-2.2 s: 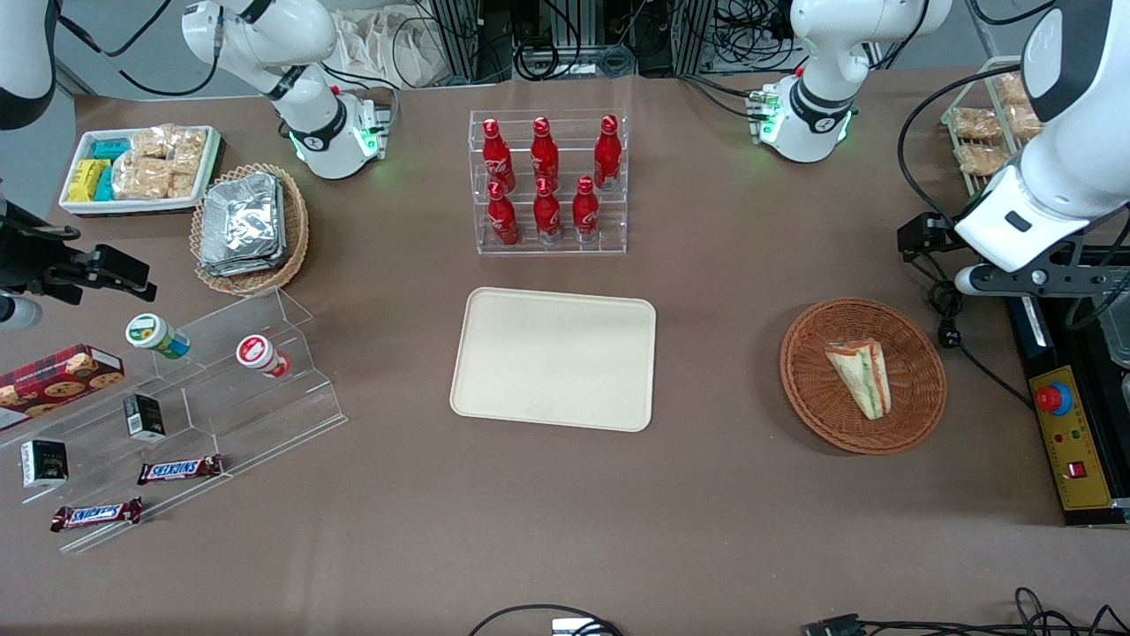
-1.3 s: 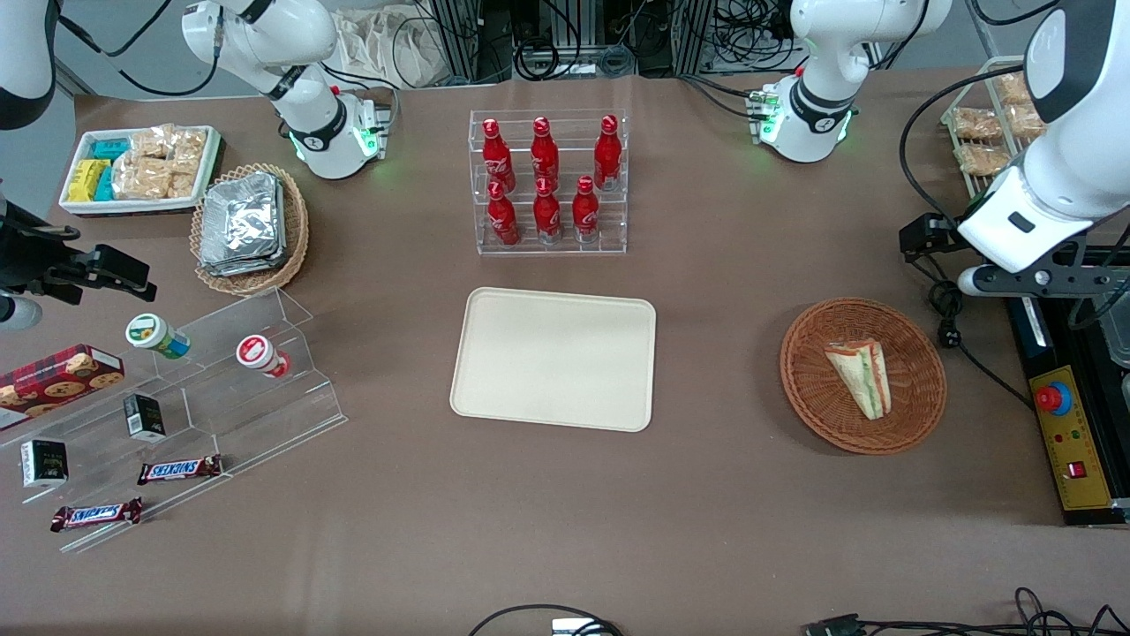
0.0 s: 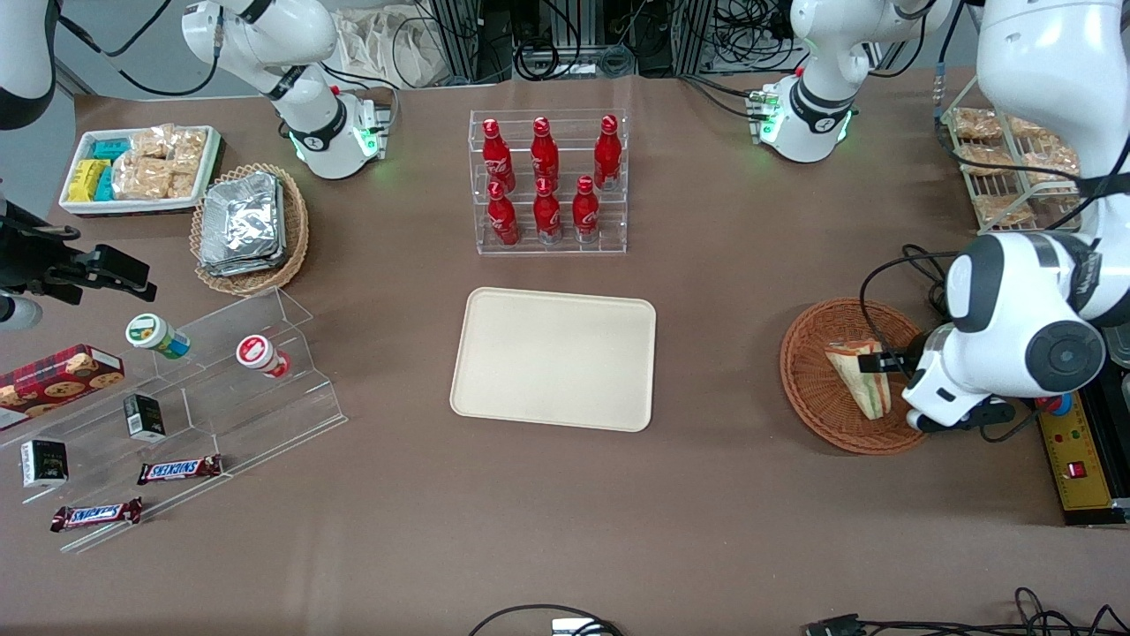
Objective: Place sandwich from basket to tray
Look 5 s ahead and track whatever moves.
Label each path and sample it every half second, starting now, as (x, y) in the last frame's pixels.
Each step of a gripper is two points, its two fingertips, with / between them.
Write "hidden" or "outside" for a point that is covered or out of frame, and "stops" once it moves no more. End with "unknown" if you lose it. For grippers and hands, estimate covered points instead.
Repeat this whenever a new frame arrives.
wrapped triangular sandwich: (860, 376) (860, 376) (860, 376) (860, 376) (867, 375) (857, 362) (839, 350) hidden hidden hidden hidden
gripper: (868, 360)/(923, 351) (855, 374)/(907, 365) (848, 379)/(896, 370) (839, 378)/(885, 369) (853, 377)/(870, 374) (867, 367)/(880, 365) (784, 345)/(795, 347) (684, 334)/(694, 336) (644, 342)/(653, 344) (633, 343)/(642, 345) (619, 345)/(628, 347)

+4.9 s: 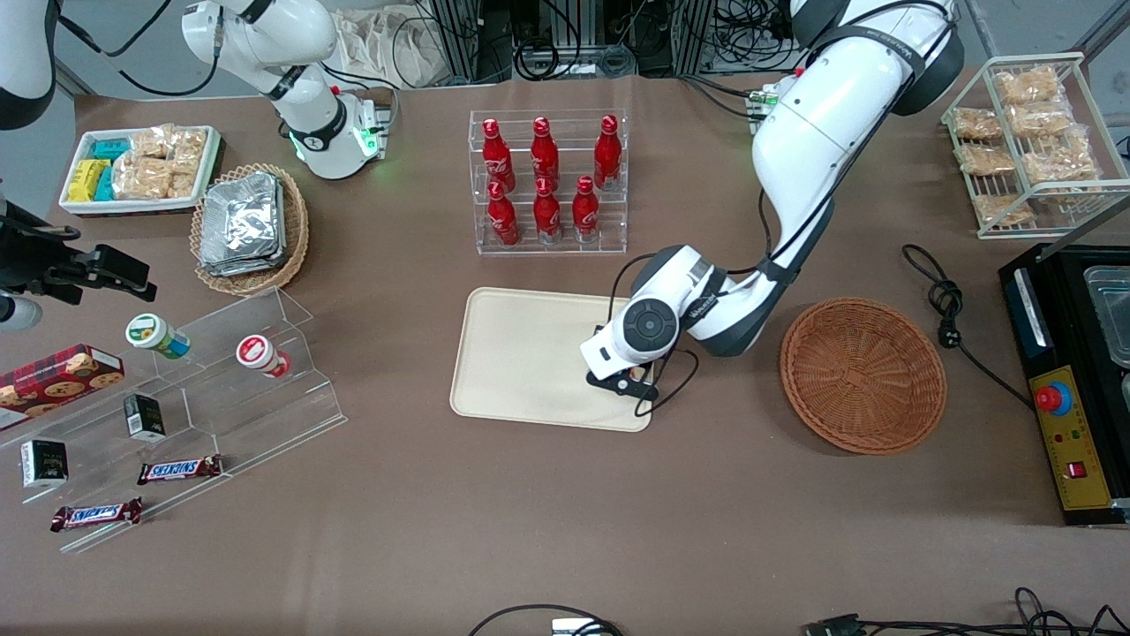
gripper: (622, 345)/(630, 348) (615, 349)/(637, 355) (611, 357)/(656, 369) (659, 363)/(715, 373) (767, 311)/(838, 313) (855, 277)/(934, 278) (865, 269)/(942, 273) (890, 249)/(966, 251) (909, 247)/(982, 249) (918, 250)/(994, 252) (915, 255)/(990, 257)

